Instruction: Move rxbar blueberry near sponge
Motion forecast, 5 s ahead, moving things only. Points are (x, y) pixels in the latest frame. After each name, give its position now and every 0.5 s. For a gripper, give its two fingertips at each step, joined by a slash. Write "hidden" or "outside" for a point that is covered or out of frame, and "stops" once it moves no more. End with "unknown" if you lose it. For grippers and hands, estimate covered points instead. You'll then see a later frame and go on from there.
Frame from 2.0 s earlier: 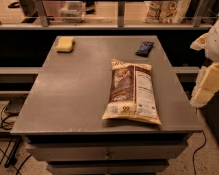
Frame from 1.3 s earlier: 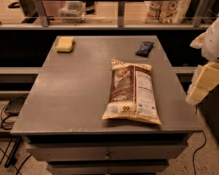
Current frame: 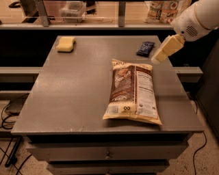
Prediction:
dark blue rxbar blueberry: (145, 49) (145, 49) (145, 49) (145, 49) (145, 49) (145, 49) (145, 49) (144, 49) (143, 50) (140, 47) (140, 46)
robot gripper: (154, 61)/(171, 24) (153, 58)/(172, 24) (147, 56)/(167, 25) (139, 53)/(161, 27) (132, 51)/(154, 29) (131, 52)/(152, 33) (131, 54)/(151, 36) (132, 55)/(150, 39) (134, 55)/(147, 42) (133, 47)/(138, 42) (127, 41)/(131, 39)

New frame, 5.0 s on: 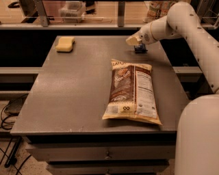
dark blue rxbar blueberry: (140, 46) (140, 46) (140, 46) (140, 46) (140, 46) (140, 46) (140, 46) (140, 46) (141, 44) (138, 43) (130, 41)
robot gripper: (127, 41)/(131, 39) (122, 41)/(125, 38) (125, 38)/(128, 36) (129, 41)/(137, 36) (129, 49)/(150, 36) (131, 50)/(149, 38) (133, 52)/(148, 40) (134, 51)/(146, 41) (137, 49)/(143, 43) (136, 47)/(139, 43) (129, 45)/(132, 41)

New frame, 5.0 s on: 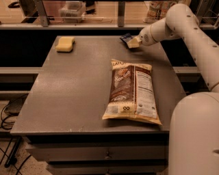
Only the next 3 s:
dark blue rxbar blueberry: (130, 41) (112, 30) (104, 32) (94, 36) (82, 40) (77, 45) (75, 48)
robot gripper: (129, 45)/(132, 41) (113, 36)/(116, 30) (105, 38)/(109, 31) (96, 41)/(100, 34) (85, 45)/(88, 38) (79, 48)/(83, 41) (77, 49)/(82, 41)

